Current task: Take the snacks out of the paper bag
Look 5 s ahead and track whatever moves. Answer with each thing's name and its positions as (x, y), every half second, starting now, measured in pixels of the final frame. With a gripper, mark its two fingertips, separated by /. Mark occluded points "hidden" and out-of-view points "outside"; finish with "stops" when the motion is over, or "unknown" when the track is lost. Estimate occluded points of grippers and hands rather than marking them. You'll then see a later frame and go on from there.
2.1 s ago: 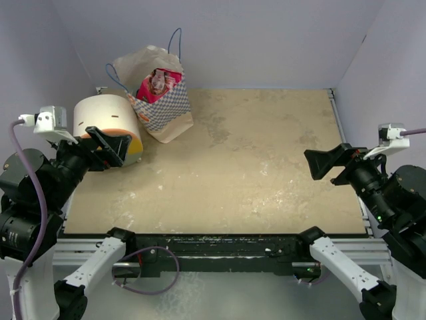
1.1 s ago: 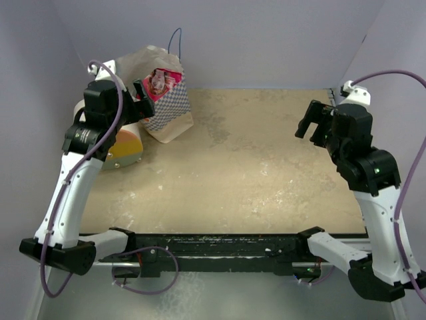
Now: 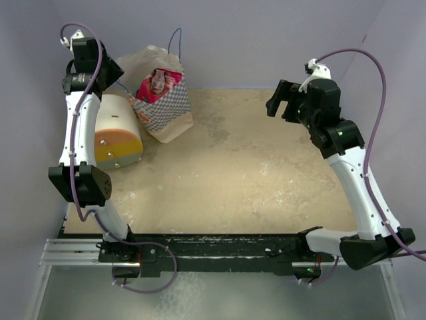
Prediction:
checkered paper bag: (155, 95) (156, 95) (159, 95) (167, 98) (172, 107) (176, 126) (174, 127) (174, 127) (176, 128) (177, 136) (174, 147)
pink REAL chips bag: (158, 89) (159, 89) (163, 89) (172, 90) (172, 102) (174, 125) (177, 126) (177, 126) (179, 127) (180, 138) (178, 150)
robot's left gripper: (113, 77)/(120, 71) (131, 73)/(131, 73) (147, 83)/(147, 83) (173, 97)/(173, 97) (166, 130)/(166, 130) (155, 159)/(155, 159) (154, 159)/(154, 159) (148, 148)/(148, 148) (144, 141)/(144, 141) (139, 124)/(139, 124) (132, 122)/(132, 122)
robot's right gripper: (268, 103)/(293, 107) (272, 102)/(299, 105) (273, 104)/(299, 106) (278, 109)/(304, 112) (274, 128)/(299, 128) (254, 132)/(274, 130) (218, 101)/(234, 104) (184, 73)/(196, 75) (185, 73)/(185, 73) (199, 95)/(199, 95) (196, 115)/(196, 115)

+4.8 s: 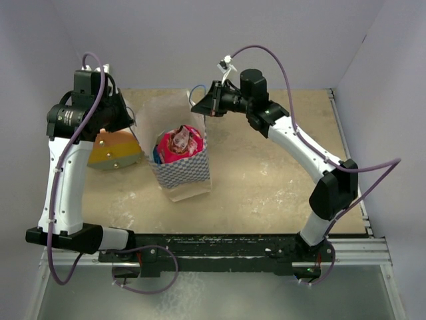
checkered paper bag: (176, 144) (171, 152) (174, 153) (176, 153) (179, 150) (183, 146) (190, 146) stops
pink REAL chips bag: (180, 147) (174, 154) (180, 155) (182, 155) (187, 155) (184, 154) (190, 157) (187, 155) stops
robot's left gripper: (133, 121)/(133, 121) (132, 130)/(135, 129) (119, 135)/(138, 124) (125, 131)/(132, 128) (134, 99)/(134, 99) (161, 92)/(161, 92) (170, 93)/(170, 93) (171, 100)/(171, 100) stops
robot's right gripper: (192, 108)/(192, 108) (205, 121)/(205, 121) (209, 124)/(209, 124) (210, 126)/(210, 126) (203, 129)/(203, 129) (218, 153)/(221, 152) (238, 166)/(260, 160) (225, 135)/(244, 128) (208, 138)/(226, 131) (196, 155)/(211, 148) (199, 156)/(199, 156)

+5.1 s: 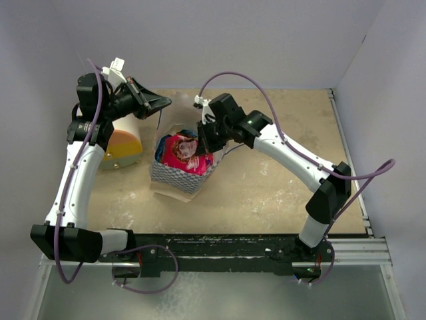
pink REAL chips bag: (187, 154) (200, 135) (216, 104) (277, 101) (287, 115) (288, 112) (289, 146) (290, 152) stops
green Fox's candy bag: hidden (187, 153) (188, 154) (188, 154) (188, 154) (189, 154) (188, 154) (188, 154) (188, 154) (190, 153) (195, 144)
robot's left gripper: (171, 100)/(171, 100) (169, 102)/(169, 102) (168, 106)/(168, 106) (166, 106)/(166, 106) (168, 105)/(168, 105) (168, 102)/(168, 102) (169, 102)/(169, 102) (169, 103)/(169, 103) (169, 103)/(169, 103) (168, 96)/(168, 96) (173, 67)/(173, 67)
robot's right gripper: (197, 153)/(197, 153) (199, 122)/(199, 122) (232, 72)/(232, 72) (279, 81)/(279, 81) (289, 95)/(289, 95) (294, 127)/(294, 127) (296, 165)/(297, 168) (300, 167)/(309, 180) (279, 119)/(295, 128) (233, 138)/(241, 143) (235, 138)/(236, 138)

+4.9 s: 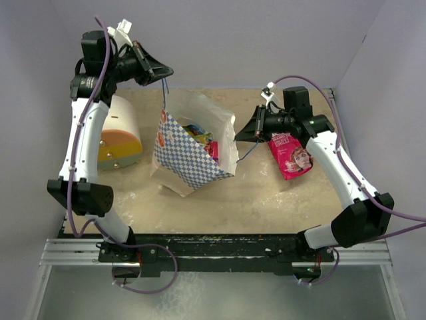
checkered paper bag: (193, 143) (193, 132) (205, 145) (211, 156) (211, 157) (209, 159) (207, 161) stops
green Fox's candy bag: (196, 145) (192, 136) (203, 144) (207, 154) (208, 155) (207, 157) (207, 160) stops
orange snack packet: hidden (182, 123) (195, 126) (203, 138) (204, 139) (205, 140) (207, 141) stops
robot's left gripper: (172, 69)/(172, 69) (173, 61)/(173, 61) (213, 105)/(213, 105) (222, 132)/(222, 132) (219, 133)/(219, 133) (213, 128)/(213, 128) (216, 136)/(216, 136) (215, 126)/(215, 126) stops
robot's right gripper: (236, 138)/(236, 138) (235, 159)/(235, 160) (243, 188)/(244, 189) (251, 197)/(256, 198) (248, 157)/(262, 154) (215, 169)/(225, 157) (217, 169)/(229, 158) (213, 179)/(217, 158) (213, 170)/(208, 154) (207, 160)/(202, 147) (209, 168)/(202, 153)

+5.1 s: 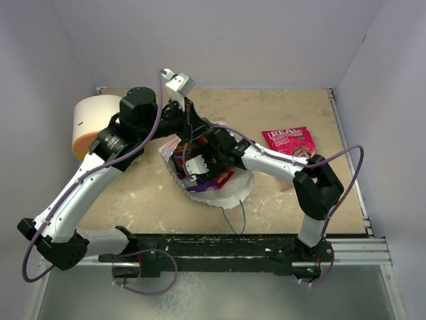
checkered paper bag: (207, 164) (206, 163) (205, 163) (202, 166) (198, 170) (197, 168) stops
green Fox's candy bag: (207, 163) (208, 163) (209, 162) (207, 156) (210, 149) (253, 138) (280, 125) (286, 144) (295, 156) stops
orange snack packet: (208, 142) (208, 142) (208, 143) (209, 148) (209, 160) (212, 158) stops
robot's left gripper: (213, 126)/(213, 126) (212, 127)/(212, 127) (209, 124)/(209, 124) (204, 121)/(204, 121) (198, 120)/(198, 120) (193, 119)/(193, 119) (195, 115)/(195, 115) (199, 120)/(199, 120) (194, 122)/(194, 122) (193, 123)/(193, 123) (191, 124)/(191, 124)
robot's right gripper: (210, 170)/(203, 154) (208, 162)/(208, 162) (210, 156)/(210, 156) (211, 146)/(211, 146) (217, 141)/(217, 141) (268, 121)/(269, 120) (303, 127)/(303, 127) (296, 155)/(296, 155) (300, 164)/(300, 164) (303, 159)/(302, 174) (297, 148)/(313, 164)

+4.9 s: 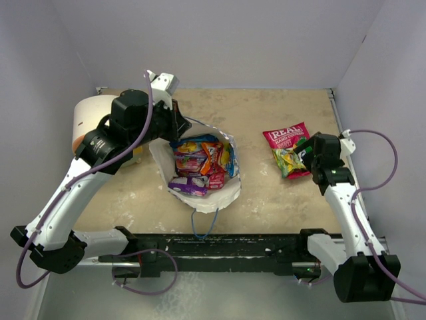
orange snack packet: (212, 158) (212, 158) (212, 158) (212, 158) (211, 159) (211, 159) (211, 159) (210, 159) (210, 159) (207, 164) (201, 160)
robot's left gripper: (191, 124)/(191, 124) (197, 132)/(197, 132) (198, 135)/(198, 135) (198, 134)/(198, 134) (200, 133)/(200, 133) (207, 128)/(207, 128) (208, 127)/(208, 127) (207, 129)/(207, 129) (204, 127)/(204, 127) (197, 122)/(197, 122) (196, 120)/(196, 120)
robot's right gripper: (299, 148)/(314, 166) (269, 157)/(287, 166) (249, 149)/(268, 144) (212, 161)/(226, 141) (196, 191)/(200, 162) (191, 172)/(204, 156) (200, 159)/(213, 154) (205, 149)/(214, 148) (210, 150)/(210, 150) (206, 155)/(206, 155) (199, 152)/(199, 152)

